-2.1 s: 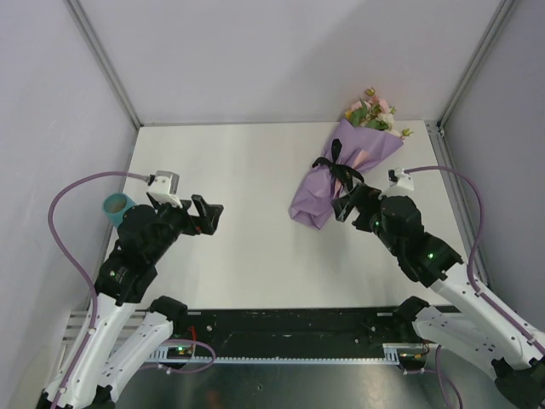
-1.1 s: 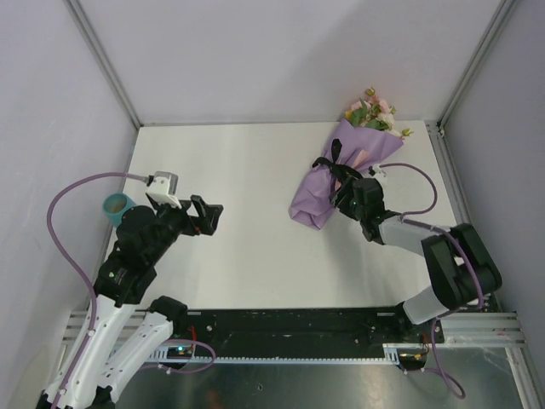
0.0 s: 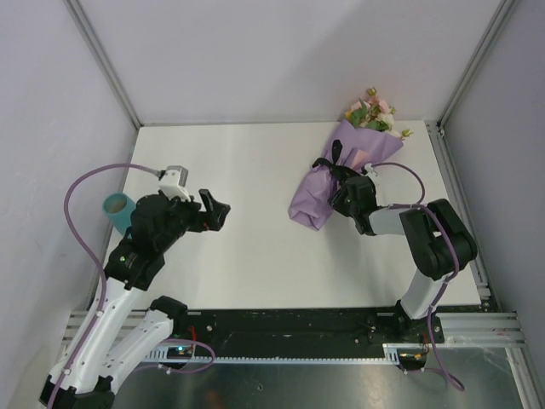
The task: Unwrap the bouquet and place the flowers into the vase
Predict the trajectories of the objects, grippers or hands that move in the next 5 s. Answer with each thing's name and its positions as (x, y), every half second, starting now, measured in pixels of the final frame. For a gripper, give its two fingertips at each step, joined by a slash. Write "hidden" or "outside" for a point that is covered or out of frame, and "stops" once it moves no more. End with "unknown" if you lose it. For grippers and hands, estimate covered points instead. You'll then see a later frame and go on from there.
purple and pink wrapping paper: (341, 170) (328, 196) (314, 217) (314, 217) (315, 218) (316, 219) (315, 218) stops
black ribbon: (338, 168) (325, 192) (312, 215) (316, 219) (321, 223) (324, 226) (324, 227) (318, 222) (315, 220) (313, 213) (322, 197)
white flower stem: (362, 156) (349, 180) (336, 193) stops
pink flower stem: (348, 141) (338, 163) (324, 181) (324, 181) (324, 181) (324, 181) (324, 180) (323, 179) (323, 178) hidden (323, 178)
yellow flower stem: (336, 155) (324, 179) (310, 197) (310, 197) (310, 197) (310, 197) (310, 196) (309, 195) hidden hidden (309, 195)
pale pink flower stem: (357, 151) (345, 173) (331, 189) (331, 189) (331, 189) (331, 189) (331, 189) (330, 187) (330, 187) hidden (330, 187)
robot's left gripper: (202, 205)/(229, 206) (231, 224)/(250, 220) (256, 241)/(273, 238) (263, 250)/(278, 250) (273, 253)/(280, 253) (277, 254)/(277, 254) (276, 254)/(276, 254) (275, 252)/(275, 252) stops
robot's right gripper: (330, 199)/(334, 202) (319, 227)/(319, 227) (309, 245)/(316, 247) (304, 212)/(316, 210) (276, 197)/(289, 190) (286, 211)/(298, 202) (295, 205)/(295, 205) (289, 185)/(289, 185) (290, 168)/(290, 168) (301, 140)/(301, 140) (342, 100)/(342, 100)

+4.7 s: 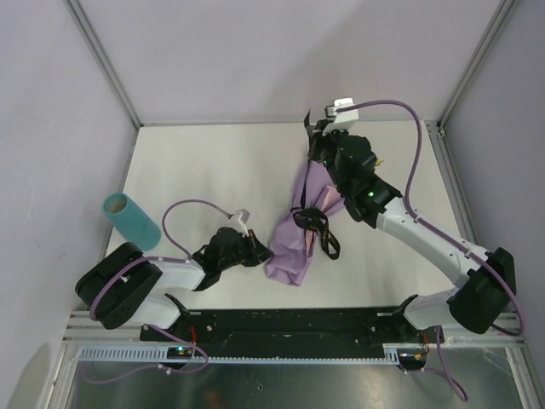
black ribbon: (313, 209) (330, 188) (330, 213) (332, 224) (333, 227) (333, 227) (333, 227) (329, 223) (325, 210) (323, 195) (324, 189)
robot's left gripper: (273, 252)/(273, 252) (273, 252)/(273, 252) (269, 249)/(273, 249) (249, 220)/(267, 222) (226, 234)/(251, 242) (217, 236)/(243, 244) (213, 235)/(239, 242) stops
robot's right gripper: (310, 126)/(310, 126) (358, 92)/(358, 92) (396, 157)/(396, 157) (359, 185)/(379, 186) (299, 213)/(312, 205) (296, 211)/(306, 203) (298, 214)/(304, 208) (300, 198)/(300, 198) (305, 156)/(305, 156) (311, 125)/(311, 125) (330, 105)/(330, 105)

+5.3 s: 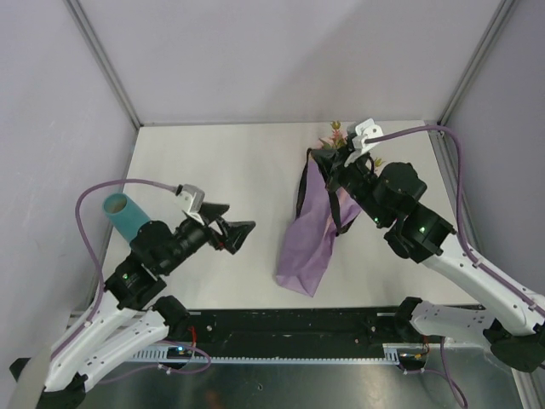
black ribbon: (325, 191) (325, 198) (324, 205) (326, 210) (319, 199) (306, 181) (299, 197) (294, 198) (239, 164) (188, 155) (165, 178)
robot's left gripper: (231, 206)/(255, 221) (291, 187)/(310, 212) (315, 190)/(329, 219) (324, 195)/(334, 220) (318, 171)/(318, 171) (298, 125)/(298, 125) (290, 151)/(290, 151) (284, 156)/(284, 156) (192, 79)/(192, 79) (99, 16)/(99, 16) (134, 89)/(144, 88)
robot's right gripper: (314, 150)/(314, 150) (306, 175)/(306, 175) (313, 172)/(313, 172) (311, 179)/(311, 179) (326, 189)/(341, 190) (336, 202)/(355, 210) (326, 183)/(344, 195) (304, 178)/(320, 188) (324, 191)/(324, 192) stops

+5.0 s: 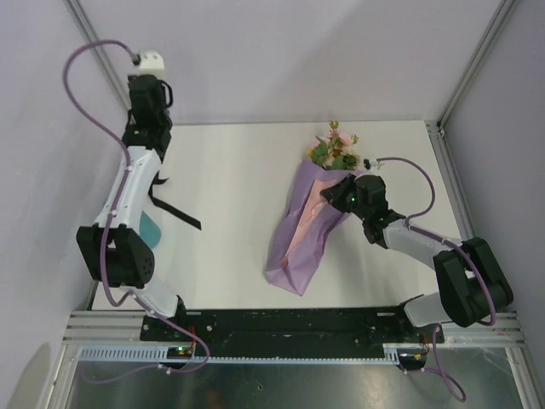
purple and pink wrapping paper: (312, 221) (310, 222) (305, 224) (302, 225) (299, 225) (295, 225) stops
robot's left gripper: (137, 95)/(149, 94) (140, 130)/(172, 123) (179, 191)/(207, 188) (188, 213)/(216, 212) (197, 216)/(223, 216) (200, 217)/(226, 218) stops
robot's right gripper: (323, 191)/(323, 191) (317, 190)/(317, 190) (292, 181)/(295, 183) (269, 176)/(285, 181) (279, 187)/(303, 189) (272, 191)/(297, 190) (267, 212)/(292, 207) (267, 212)/(294, 206) (285, 212)/(310, 207) (317, 209)/(344, 211) (366, 228)/(394, 240)

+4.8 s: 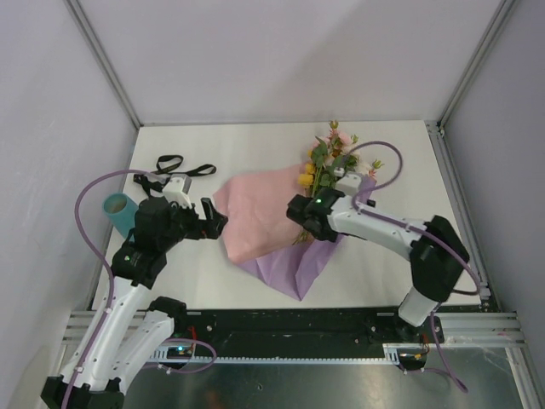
purple and pink wrapping paper: (289, 225) (301, 228) (317, 236) (320, 239) (320, 239) (319, 240) (317, 241) (317, 235) (330, 217) stops
white flower stem: (337, 193) (337, 193) (337, 193) (337, 193) (337, 193) (337, 193) (337, 193) (339, 190) (347, 177) stops
pink flower stem: (327, 178) (327, 178) (327, 178) (327, 178) (327, 178) (327, 178) (327, 178) (328, 176) (336, 161) stops
yellow flower stem: (312, 195) (312, 195) (312, 195) (312, 195) (312, 195) (312, 195) (312, 195) (313, 192) (321, 177) stops
pale pink flower stem: (330, 187) (330, 187) (330, 187) (330, 187) (330, 187) (330, 187) (330, 187) (331, 184) (340, 171) stops
robot's left gripper: (199, 215)/(226, 218) (227, 222)/(248, 224) (262, 235)/(279, 237) (219, 200)/(246, 204) (201, 210)/(230, 214) (205, 212)/(232, 216) (215, 246)/(236, 242) (226, 244)/(238, 242) (240, 221)/(251, 218) (231, 194)/(252, 190) (203, 200)/(233, 201)
robot's right gripper: (344, 215)/(372, 224) (377, 226)/(405, 245) (373, 186)/(400, 201) (303, 222)/(327, 219) (285, 252)/(300, 245) (272, 299)/(280, 288) (275, 304)/(278, 301) (274, 284)/(276, 283) (296, 245)/(297, 244) (285, 276)/(292, 270) (288, 307)/(300, 297)

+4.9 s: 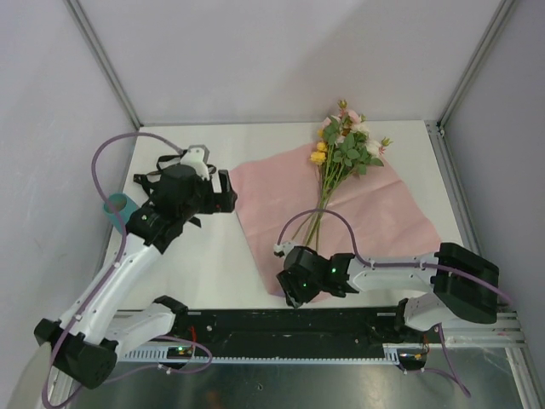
white flower stem: (347, 173) (347, 173) (347, 173) (346, 173) (346, 172) (345, 168) (344, 145) (342, 123) (301, 133) (259, 143) (224, 151)
pink flower stem: (336, 158) (336, 158) (336, 158) (336, 158) (336, 158) (334, 157) (322, 154) (302, 166) stops
robot's left gripper: (205, 194)/(235, 195) (201, 211)/(231, 214) (199, 209)/(228, 212) (200, 210)/(230, 213) (200, 210)/(230, 213) (200, 210)/(230, 213) (202, 210)/(231, 213) (217, 194)/(243, 199) (249, 185)/(264, 192) (259, 187)/(260, 188) (248, 181)/(248, 182)
robot's right gripper: (288, 303)/(298, 295) (286, 294)/(298, 287) (325, 209)/(334, 211) (330, 191)/(336, 195) (329, 194)/(334, 197) (331, 195)/(331, 195) (334, 183)/(334, 183) (333, 173)/(333, 173) (279, 210)/(279, 210) (260, 228)/(260, 228) (258, 235)/(272, 221)

